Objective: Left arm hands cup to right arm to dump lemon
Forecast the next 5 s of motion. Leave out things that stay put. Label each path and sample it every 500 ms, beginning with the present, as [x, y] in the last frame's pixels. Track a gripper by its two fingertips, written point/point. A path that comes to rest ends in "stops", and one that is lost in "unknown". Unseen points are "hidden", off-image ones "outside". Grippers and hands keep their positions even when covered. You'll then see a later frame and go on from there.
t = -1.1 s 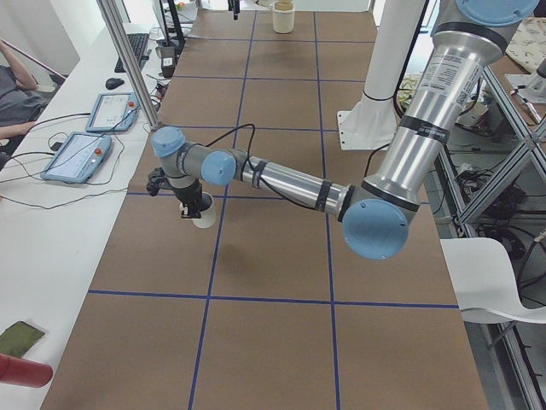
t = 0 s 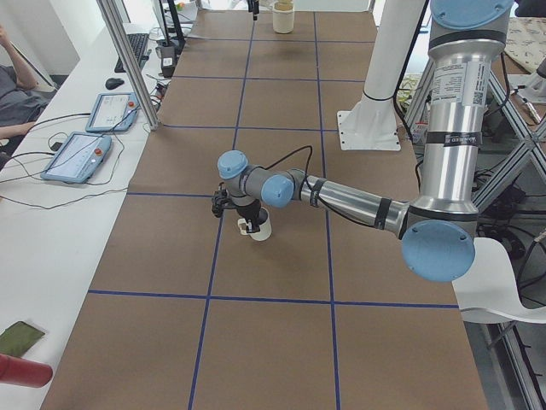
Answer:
robot's left gripper: [257, 231]/[257, 230] [261, 235]/[261, 232] [258, 239]/[261, 219] [241, 229]/[245, 208] [209, 236]/[217, 213] [187, 274]/[200, 248] [189, 293]/[205, 267] [198, 293]/[212, 265] [201, 290]/[212, 261] stops
robot's right gripper: [256, 21]/[251, 14] [256, 21]/[251, 14] [256, 22]/[252, 14] [257, 22]/[253, 14] [261, 19]/[258, 12] [268, 13]/[266, 5] [274, 14]/[272, 7] [276, 14]/[275, 9] [275, 8]/[274, 4] stops

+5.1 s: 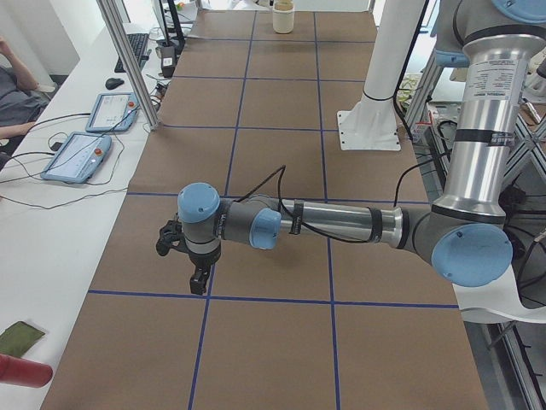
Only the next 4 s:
robot's left gripper: [202, 291]/[213, 262] [203, 291]/[214, 262] [205, 291]/[216, 262] [208, 292]/[218, 263] [209, 293]/[219, 263] [209, 293]/[219, 264] [212, 293]/[222, 263] [220, 294]/[229, 264] [221, 295]/[230, 266]

